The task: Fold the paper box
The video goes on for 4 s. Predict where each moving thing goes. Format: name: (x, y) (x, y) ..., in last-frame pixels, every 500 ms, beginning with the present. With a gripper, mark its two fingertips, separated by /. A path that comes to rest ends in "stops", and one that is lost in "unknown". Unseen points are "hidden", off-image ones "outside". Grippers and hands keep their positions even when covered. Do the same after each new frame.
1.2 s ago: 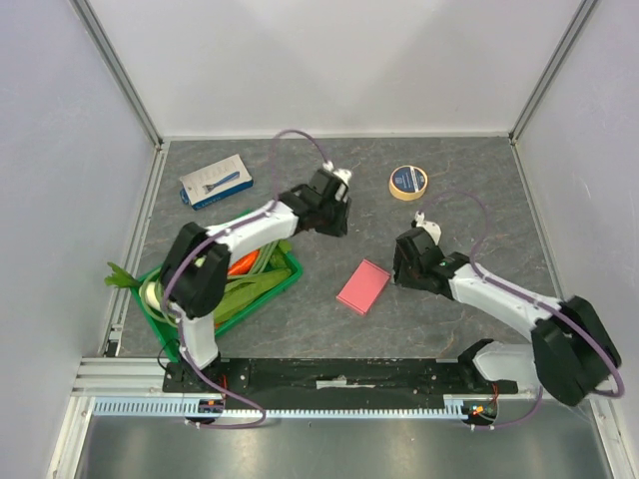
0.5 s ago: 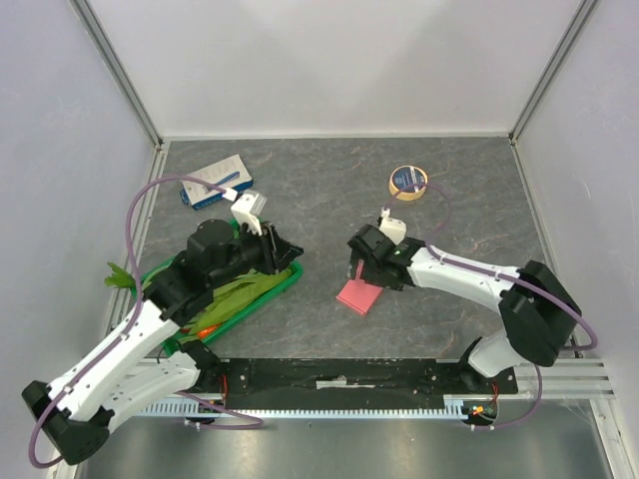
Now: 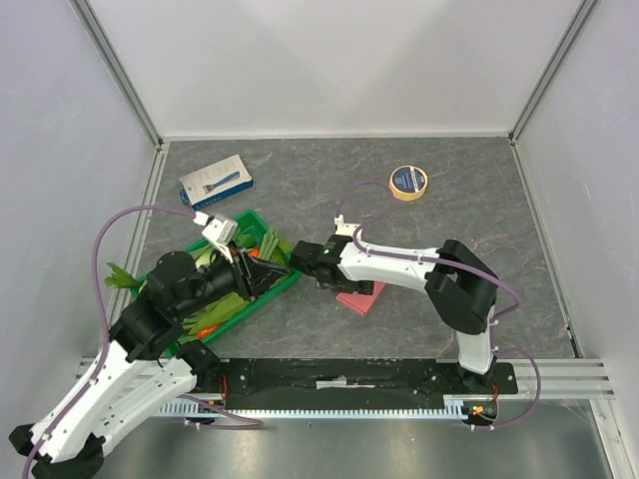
pink paper box: (363, 286) (372, 292) (397, 282) (423, 266) (468, 267) (501, 264) (518, 262) (521, 260) hidden
robot's left gripper: (281, 265)/(286, 268) (265, 271)/(270, 274) (264, 271)/(270, 275) (265, 271)/(270, 275) (269, 272)/(274, 276) (269, 273)/(274, 277) (276, 276)/(280, 281) (278, 272)/(286, 279) (267, 259)/(280, 267)
robot's right gripper: (337, 282)/(368, 286) (358, 291)/(386, 289) (381, 277)/(406, 270) (405, 264)/(427, 252) (451, 269)/(471, 257) (486, 265)/(500, 256) (501, 259)/(517, 251) (494, 241)/(522, 231) (481, 216)/(525, 214)

